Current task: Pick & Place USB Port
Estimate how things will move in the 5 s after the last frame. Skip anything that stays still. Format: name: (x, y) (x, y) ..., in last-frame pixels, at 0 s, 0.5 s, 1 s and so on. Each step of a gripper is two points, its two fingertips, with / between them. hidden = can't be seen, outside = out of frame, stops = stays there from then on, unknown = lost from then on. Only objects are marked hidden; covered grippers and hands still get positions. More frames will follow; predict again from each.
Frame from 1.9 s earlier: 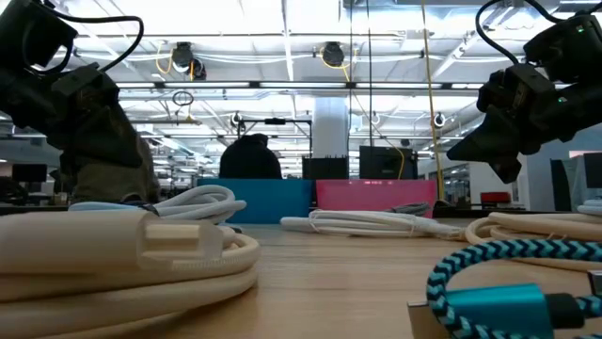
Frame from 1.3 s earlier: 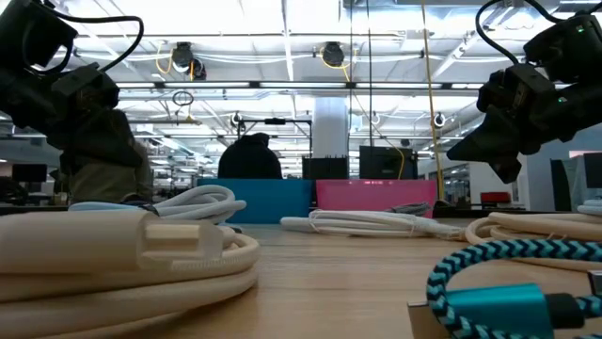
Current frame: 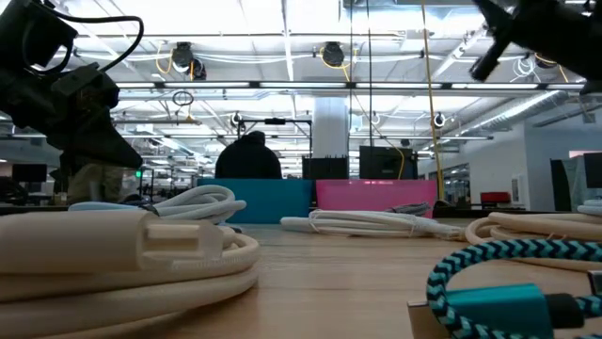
grey cable bundle: (406, 212) (406, 212) (406, 212) (406, 212) (406, 212) (406, 212) (406, 212) (406, 212) (402, 208) (342, 141) (343, 154)
robot's left gripper: (141, 166)/(142, 164) (163, 130)/(163, 127) outside outside (185, 40)/(186, 37) (147, 104)/(149, 103) (161, 103)/(163, 101) (162, 102)/(164, 101) (162, 102)/(164, 100) (162, 101)/(164, 100) (173, 96)/(175, 95)
robot's right gripper: outside outside outside outside (362, 56)/(362, 57) (400, 137)/(399, 138) (383, 147)/(372, 147) (404, 182)/(385, 178) (392, 235)/(377, 227) (321, 127)/(321, 127) (343, 158)/(344, 159)

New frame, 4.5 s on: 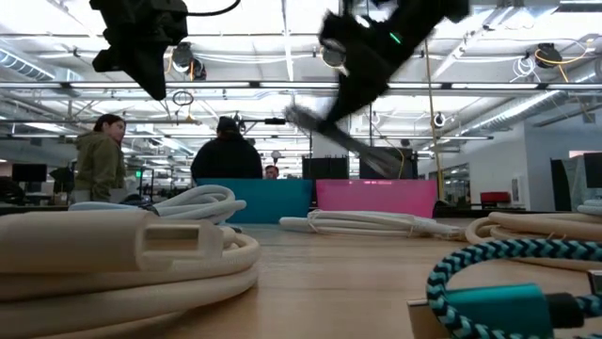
grey cable bundle: (342, 141) (343, 154) (348, 177) hidden hidden hidden hidden hidden hidden hidden hidden
white coiled cable: (372, 224) (372, 224) (372, 224) (372, 224) (372, 224) (372, 224) (372, 224) (368, 209) (351, 136) (334, 62) (320, 3)
robot's left gripper: (162, 101)/(164, 100) (173, 96)/(175, 95) (171, 92)/(173, 90) (171, 92)/(172, 90) (174, 84)/(175, 81) (180, 87)/(181, 85) (209, 48)/(210, 45) (246, 24)/(247, 15) outside outside outside
robot's right gripper: (321, 127)/(321, 127) (343, 158)/(344, 159) (343, 170)/(349, 171) (290, 90)/(298, 100) (339, 4)/(337, 15) (392, 112)/(385, 115) (395, 175)/(377, 178) (376, 219)/(362, 219) (370, 245)/(365, 241) (361, 209)/(361, 209) outside

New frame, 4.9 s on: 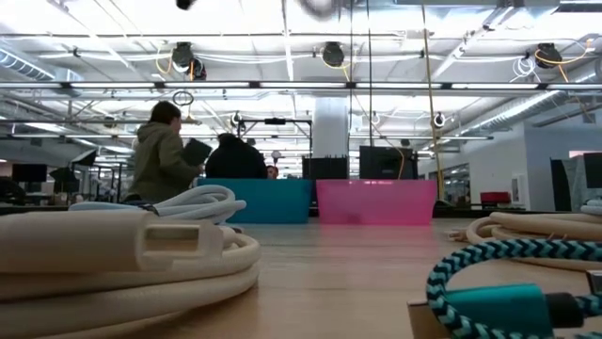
white coiled cable: (320, 3) hidden hidden hidden hidden (273, 32) (261, 117) (262, 164) (260, 175) (263, 174) (274, 169)
robot's left gripper: outside outside outside outside outside (283, 74)/(284, 74) (266, 122)/(266, 122) (268, 167)/(268, 167) (270, 182)/(271, 182) (278, 171)/(284, 164) (282, 163)/(284, 161)

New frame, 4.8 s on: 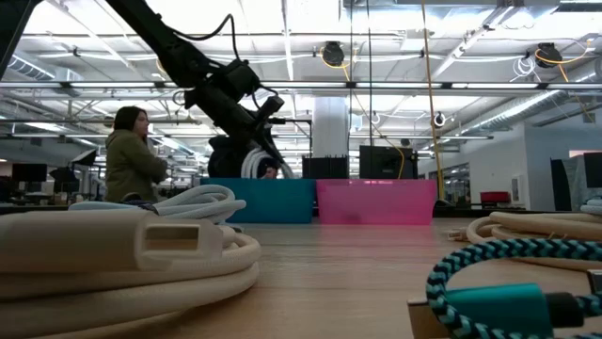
white coiled cable: (267, 173) (285, 163) (271, 175) (263, 187) (292, 176) (285, 175) (268, 178) (266, 180) (275, 183) (279, 185) hidden
blue plastic bin: (258, 201) (258, 201) (258, 201) (258, 201) (265, 201) (266, 201) (266, 201) (268, 201) (271, 201) (274, 201) (276, 201)
pink plastic bin: (376, 202) (376, 202) (376, 202) (376, 202) (382, 202) (384, 202) (384, 202) (386, 202) (391, 202) (394, 202) (396, 202)
robot's left gripper: (281, 165)/(283, 162) (294, 149)/(296, 147) (279, 170)/(287, 162) (258, 186)/(268, 178) (290, 160)/(291, 158) (272, 176)/(280, 167) (244, 181)/(252, 176) (249, 164)/(251, 163) (253, 165)/(253, 165) (250, 187)/(255, 186) (263, 162)/(272, 162)

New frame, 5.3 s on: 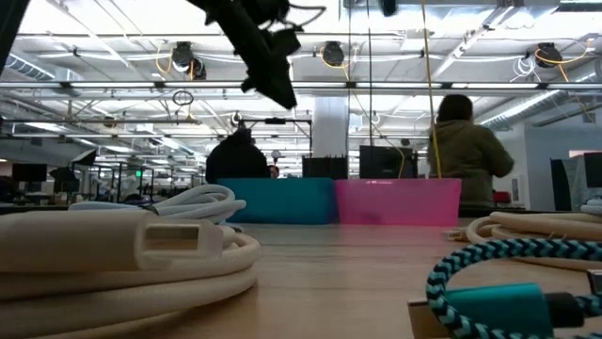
blue plastic bin: (277, 201) (277, 201) (277, 201) (271, 201) (255, 201) (249, 201) stops
pink plastic bin: (398, 202) (398, 202) (398, 202) (390, 202) (371, 202) (364, 202) stops
robot's left gripper: (291, 107)/(294, 105) (254, 74)/(254, 74) (248, 61)/(248, 61) (231, 50)/(231, 50) (219, 42)/(219, 42) (220, 89)/(220, 89) (255, 182)/(255, 182) (269, 198)/(269, 198) (274, 193)/(274, 193) (263, 98)/(263, 98) outside
robot's right gripper: outside (458, 104)/(459, 104) (501, 183)/(501, 183) (446, 182)/(446, 182) (422, 180)/(422, 180) (379, 112)/(379, 112) (386, 57)/(386, 57) (384, 57)/(384, 57) (384, 57)/(384, 57) (369, 33)/(369, 33) (528, 20)/(528, 20)

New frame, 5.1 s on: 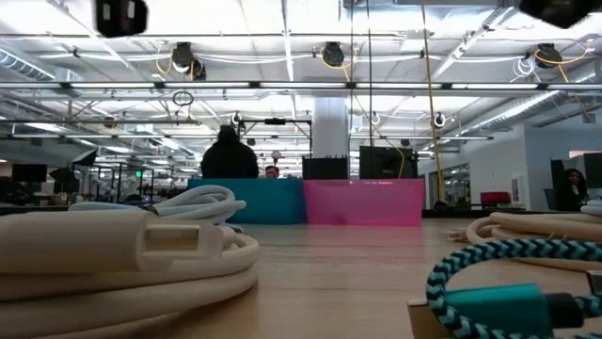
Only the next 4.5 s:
beige coiled cable: (546, 240) (546, 240) (546, 240) (537, 240) (492, 237) (448, 235) (412, 234) stops
small bluish-white cable bundle: (593, 208) (593, 208) (593, 208) (578, 202) (505, 169) (433, 137) (375, 120) (377, 166) hidden hidden
robot's left gripper: outside (182, 1)/(182, 0) outside outside outside (178, 4)/(178, 3) (163, 70)/(164, 68) (164, 56)/(164, 55) (163, 57)/(163, 56) (160, 60)/(160, 60)
robot's right gripper: (577, 17)/(577, 17) outside outside outside/(546, 179) outside/(582, 240) (393, 77)/(393, 79) (368, 126)/(370, 127) (373, 179)/(376, 179) (365, 175)/(374, 177) (284, 82)/(288, 91)

